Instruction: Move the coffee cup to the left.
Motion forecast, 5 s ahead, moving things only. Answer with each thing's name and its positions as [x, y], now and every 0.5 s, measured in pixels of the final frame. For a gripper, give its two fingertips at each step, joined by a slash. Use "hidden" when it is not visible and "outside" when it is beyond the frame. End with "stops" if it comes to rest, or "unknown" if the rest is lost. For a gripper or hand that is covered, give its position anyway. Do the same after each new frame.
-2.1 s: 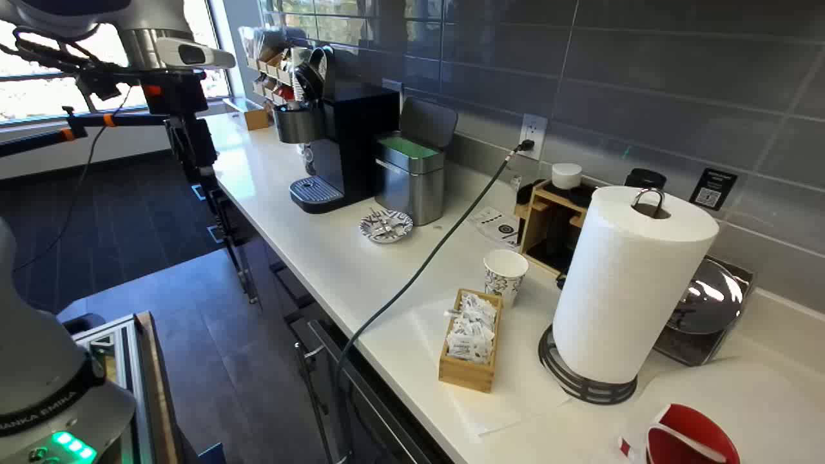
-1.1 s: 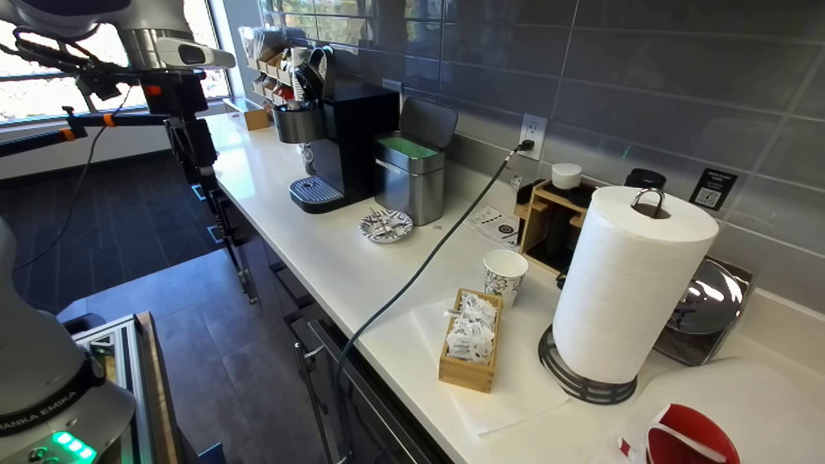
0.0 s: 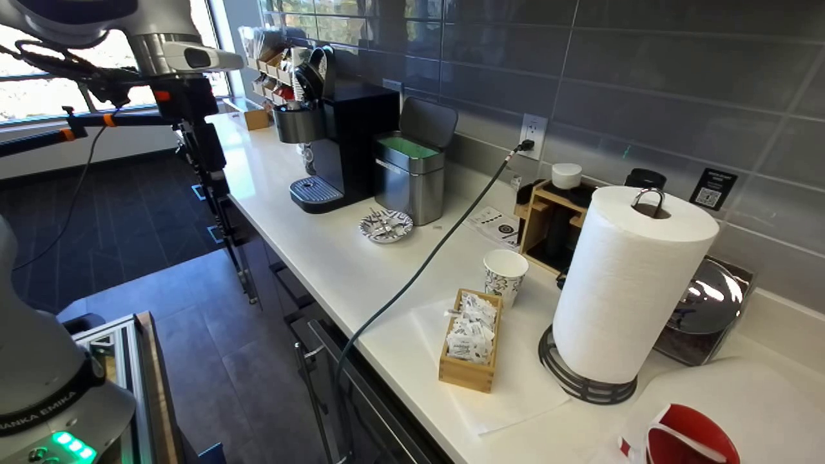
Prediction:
gripper: [227, 195]/[216, 188] [306, 222]/[305, 206] [362, 224]/[362, 206] [361, 233]/[367, 214] [405, 260]/[422, 238] [470, 264]/[492, 241] [475, 266]/[495, 244] [476, 279]/[493, 254] [481, 289]/[494, 270] [488, 284]/[490, 280] [491, 277]/[492, 276]

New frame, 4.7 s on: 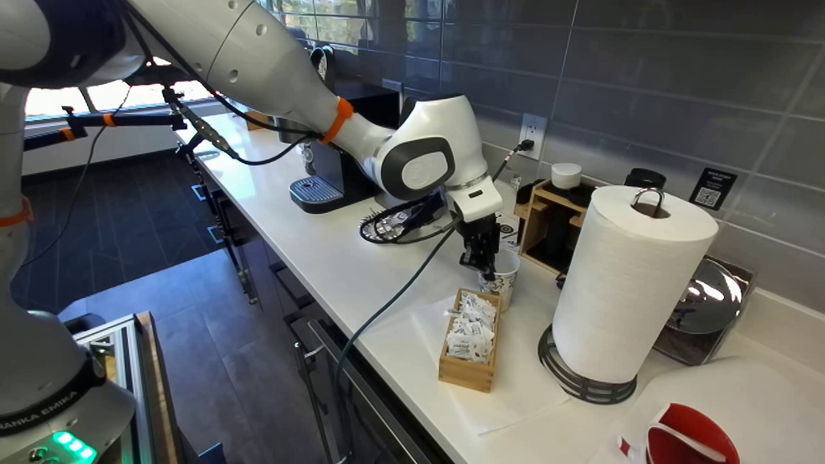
patterned paper coffee cup: [498, 278] [505, 260] [501, 214] [435, 190] [379, 185] [365, 185] [384, 189] [409, 193] [422, 187] [447, 189] [455, 208]
gripper: [490, 279]/[491, 278] [496, 265]/[497, 264] [499, 215]/[499, 214] [443, 173]/[443, 172] [373, 186]/[373, 185] [369, 185]/[369, 184] [389, 179]/[389, 179] [412, 192]/[411, 192] [428, 178]/[428, 178] [453, 181]/[452, 181] [461, 203]/[460, 202]

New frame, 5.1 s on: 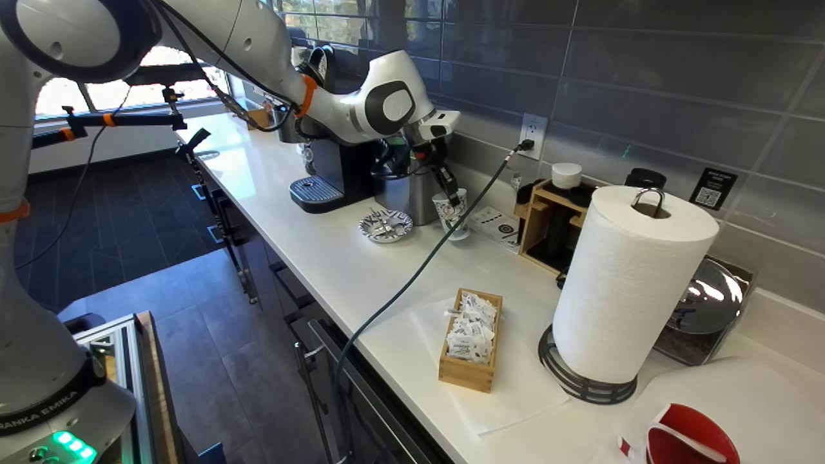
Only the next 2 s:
patterned paper coffee cup: [452, 213] [454, 219] [462, 227] stops
gripper: [456, 205]/[456, 204] [456, 211]/[456, 211] [464, 218]/[462, 210] [463, 202]/[458, 187] [468, 173]/[452, 158]

